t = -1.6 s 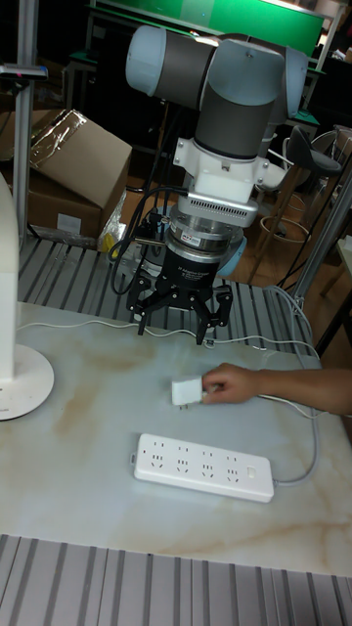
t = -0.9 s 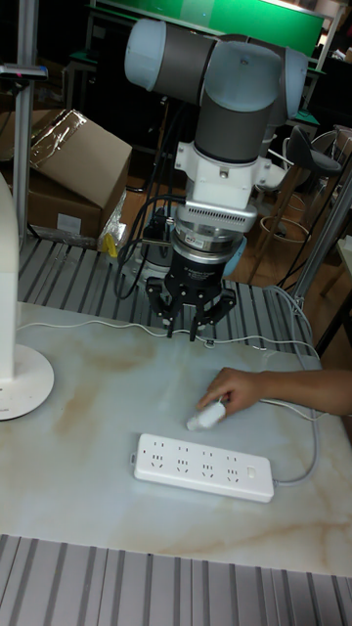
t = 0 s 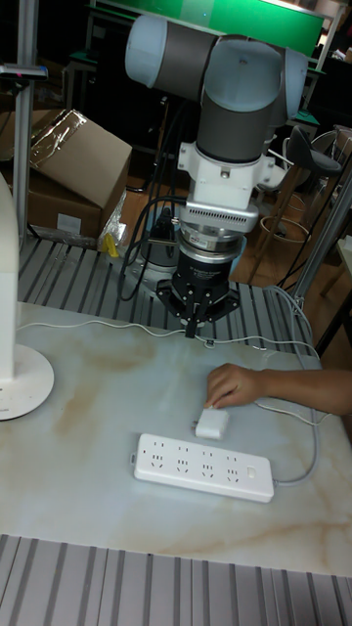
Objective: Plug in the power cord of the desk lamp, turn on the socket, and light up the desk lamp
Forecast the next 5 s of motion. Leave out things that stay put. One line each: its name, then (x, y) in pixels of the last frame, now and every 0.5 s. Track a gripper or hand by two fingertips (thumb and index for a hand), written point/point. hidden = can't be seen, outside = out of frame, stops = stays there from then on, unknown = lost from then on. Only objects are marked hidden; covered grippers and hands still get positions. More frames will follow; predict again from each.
white power adapter plug: (212, 424) (205, 414) (198, 404) (186, 378) (180, 359) (179, 354) stops
black robot gripper: (188, 337)/(192, 337) (190, 337)/(195, 337) (193, 337)/(198, 338) (192, 340)/(197, 340) (191, 342)/(196, 342) (189, 341)/(193, 342) (184, 339)/(188, 339) (171, 335)/(183, 336) (154, 335)/(186, 337) (164, 337)/(188, 338) (176, 339)/(190, 340)
human hand: (213, 407)/(206, 405) (211, 407)/(205, 396) (208, 407)/(203, 386) (199, 384)/(201, 369) (192, 368)/(196, 358) (190, 367)/(194, 355) (190, 367)/(195, 350) stops

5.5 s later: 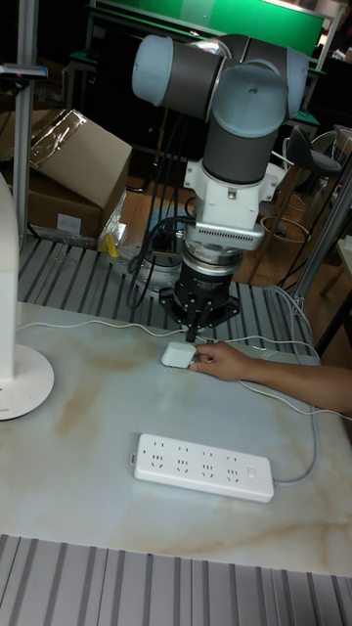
white power adapter plug: (178, 355) (178, 355) (178, 355) (178, 355) (178, 356) (178, 356) (178, 356) (178, 356) (179, 358) (181, 366) (188, 378)
black robot gripper: (188, 341)/(192, 342) (198, 342)/(202, 343) (206, 345)/(211, 345) (206, 348)/(211, 348) (195, 347)/(200, 347) (189, 346)/(194, 347) (190, 346)/(195, 346) (192, 344)/(196, 344) (193, 340)/(198, 340) (189, 335)/(194, 335) (186, 327)/(190, 328)
human hand: (190, 367)/(195, 350) (190, 367)/(195, 350) (190, 367)/(195, 351) (190, 368)/(195, 351) (190, 368)/(195, 351) (190, 368)/(195, 351) (190, 368)/(195, 351) (190, 368)/(195, 351) (190, 369)/(194, 352) (191, 371)/(193, 355) (196, 378)/(195, 363)

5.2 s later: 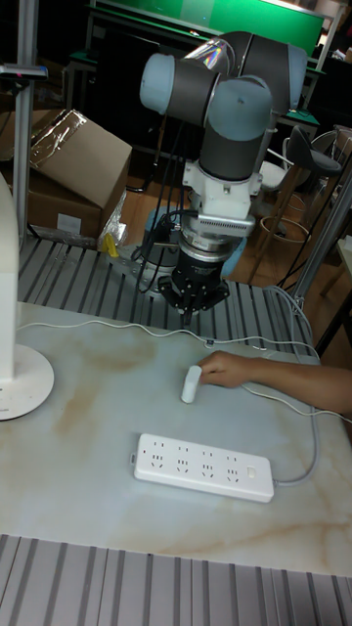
white power adapter plug: (191, 384) (199, 399) (196, 397) (194, 395) (193, 395) (192, 393) (191, 386) (191, 382) (191, 383) (189, 384) (186, 387)
black robot gripper: (185, 323)/(189, 324) (186, 359)/(190, 359) (191, 369)/(195, 370) (192, 376)/(200, 377) (187, 378)/(206, 378) (182, 380)/(211, 380) (182, 383)/(208, 384) (182, 385)/(205, 388) (182, 385)/(201, 389) (180, 387)/(197, 388) (177, 390)/(193, 386)
human hand: (198, 381)/(197, 366) (203, 388)/(189, 397) (201, 386)/(187, 393) (199, 385)/(186, 390) (199, 385)/(185, 390) (199, 384)/(185, 387) (201, 379)/(189, 377) (204, 377)/(193, 370) (209, 379)/(197, 370) outside outside

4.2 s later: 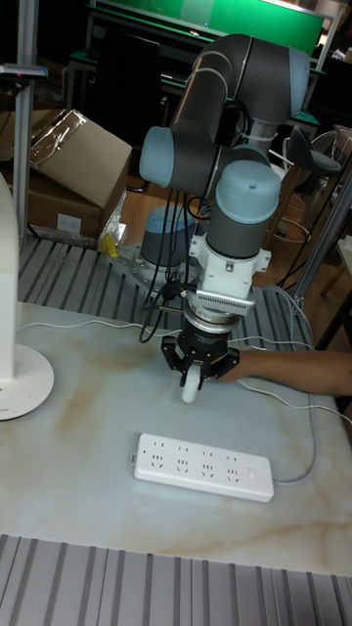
white power adapter plug: (191, 383) (188, 385) (185, 387) (180, 391) (176, 396) (170, 398) (162, 398) (154, 398) (157, 400) (158, 404) (157, 410)
black robot gripper: (182, 386)/(200, 389) (179, 388)/(196, 387) (176, 391)/(191, 386) (173, 396)/(186, 388) (171, 403)/(180, 392) (166, 407)/(173, 395) (159, 407)/(164, 395) (152, 408)/(156, 395) (154, 410)/(158, 397) (156, 415)/(159, 402) (155, 421)/(158, 408)

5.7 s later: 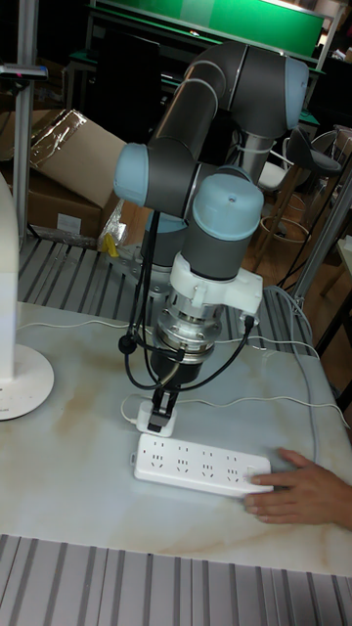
white power adapter plug: (156, 419) (156, 421) (157, 422) (158, 422) (158, 422) (158, 424) (157, 426) (157, 427) (157, 428) (157, 429) (156, 431)
black robot gripper: (154, 430)/(157, 417) (154, 432)/(158, 419) (155, 433)/(158, 420) (156, 433)/(159, 420) (157, 433)/(160, 420) (156, 435)/(160, 422) (156, 437)/(160, 424) (156, 438)/(159, 425) (156, 439)/(159, 426) (155, 440)/(159, 427) (155, 442)/(158, 429)
human hand: (278, 451)/(251, 480) (272, 455)/(246, 481) (268, 459)/(243, 482) (268, 459)/(243, 485) (268, 460)/(243, 487) (268, 460)/(243, 487) (268, 460)/(243, 487) (268, 460)/(243, 487) (268, 460)/(243, 487) (278, 462)/(253, 488) (305, 466)/(279, 488)

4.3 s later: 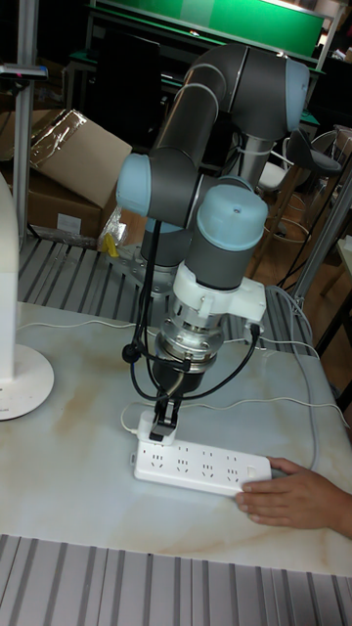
white power adapter plug: (157, 428) (156, 430) (156, 432) (152, 431) (146, 427) (141, 424) stops
white power strip: (203, 468) (203, 468) (203, 468) (199, 466) (192, 462) (186, 460) stops
black robot gripper: (156, 440)/(159, 426) (155, 441)/(158, 428) (154, 443)/(158, 430) (150, 437)/(154, 425) (144, 426)/(147, 415) (139, 417)/(142, 407) (176, 400)/(180, 397) (204, 419)/(208, 418) (223, 443)/(227, 443) (230, 459)/(234, 460) (233, 469)/(238, 470)
human hand: (268, 460)/(243, 487) (294, 464)/(269, 488) (321, 469)/(295, 488) outside outside outside outside outside outside outside outside

